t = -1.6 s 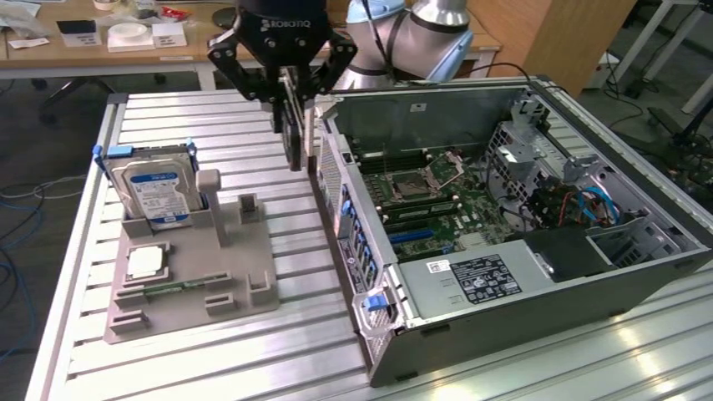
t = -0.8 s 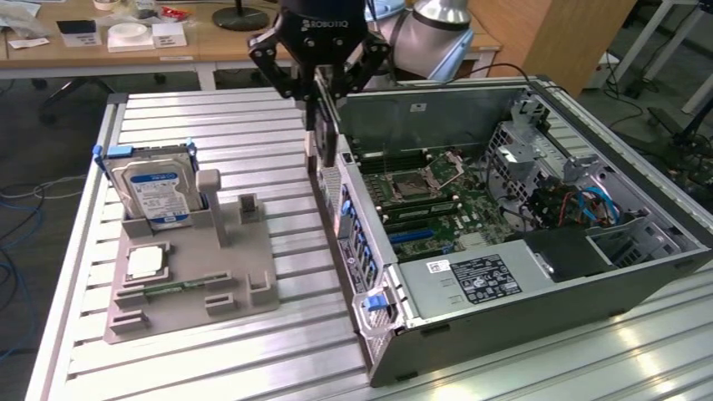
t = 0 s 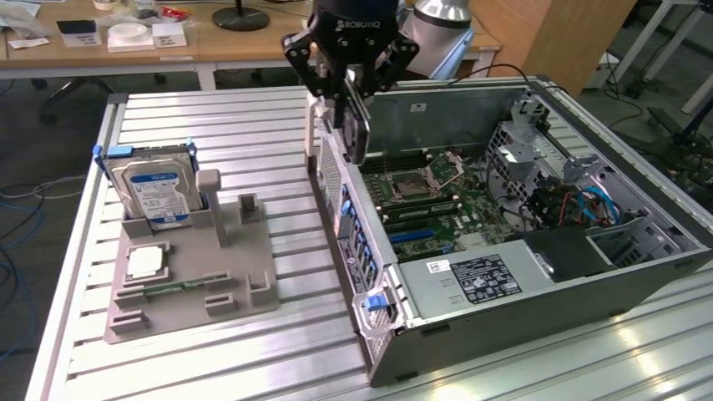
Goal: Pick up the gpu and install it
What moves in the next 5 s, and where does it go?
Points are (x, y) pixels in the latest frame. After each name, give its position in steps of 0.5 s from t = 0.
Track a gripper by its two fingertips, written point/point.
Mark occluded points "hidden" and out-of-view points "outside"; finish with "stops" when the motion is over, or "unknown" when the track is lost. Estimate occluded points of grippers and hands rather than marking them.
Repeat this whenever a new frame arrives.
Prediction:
graphics card: (353, 114) (369, 113) (385, 112) (401, 110) (417, 110) (433, 109) (450, 108) (466, 107) (478, 106) (488, 105) (489, 105)
black two-finger gripper: (340, 127)/(358, 125) (355, 126)/(373, 124) (370, 125)/(388, 123) (386, 124)/(404, 122) (402, 123)/(420, 120) (418, 122)/(436, 119) (435, 120)/(452, 118) (451, 119)/(468, 117) (464, 118)/(480, 115) (476, 117)/(491, 114) (476, 117)/(492, 114)

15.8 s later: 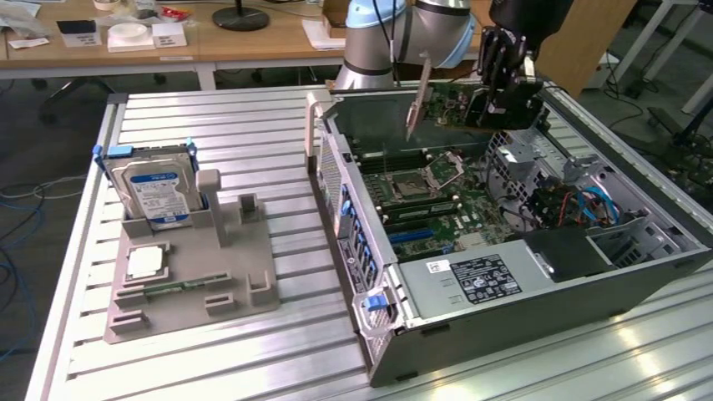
graphics card: (477, 106) (475, 110) (474, 115) (472, 119) (471, 124) (469, 128) (466, 133) (465, 138) (463, 143) (461, 147) (457, 152)
black two-finger gripper: (490, 128)/(490, 119) (490, 131)/(489, 122) (489, 135)/(487, 126) (488, 138)/(486, 129) (486, 141)/(483, 133) (485, 145)/(481, 136) (482, 149)/(479, 140) (480, 154)/(477, 145) (478, 158)/(475, 149) (475, 162)/(472, 153) (471, 166)/(468, 157)

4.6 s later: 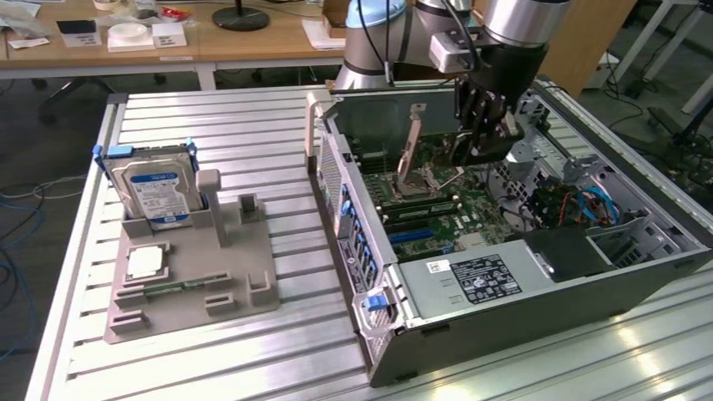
graphics card: (460, 148) (456, 153) (452, 157) (448, 162) (443, 166) (438, 171) (433, 176) (428, 182) (426, 186) (424, 190) (422, 193)
black two-finger gripper: (475, 163)/(471, 154) (471, 167)/(467, 158) (467, 171)/(463, 162) (463, 175)/(460, 166) (459, 179)/(456, 170) (454, 184)/(451, 175) (449, 189)/(446, 180) (444, 194)/(441, 185) (443, 199)/(440, 190) (441, 202)/(438, 193) (439, 205)/(436, 196)

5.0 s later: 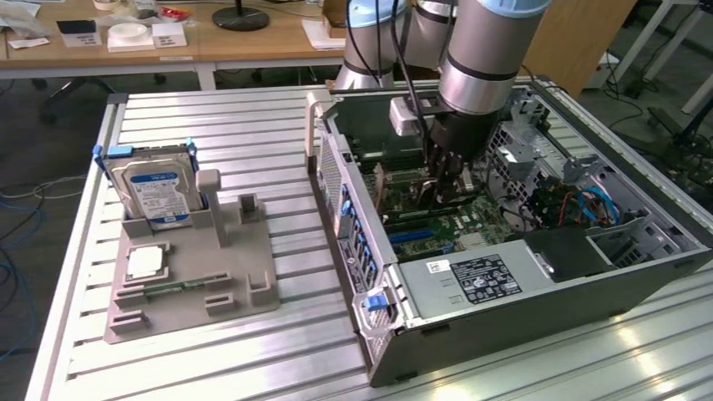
graphics card: (422, 193) (421, 196) (420, 199) (418, 202) (417, 204) (417, 206) (415, 207) (414, 208) (412, 209) stops
black two-finger gripper: (439, 205)/(436, 196) (438, 208)/(435, 199) (437, 211)/(434, 202) (436, 214)/(433, 205) (435, 216)/(431, 207) (435, 218)/(431, 209) (433, 219)/(429, 210) (431, 220)/(428, 211) (430, 222)/(426, 213) stops

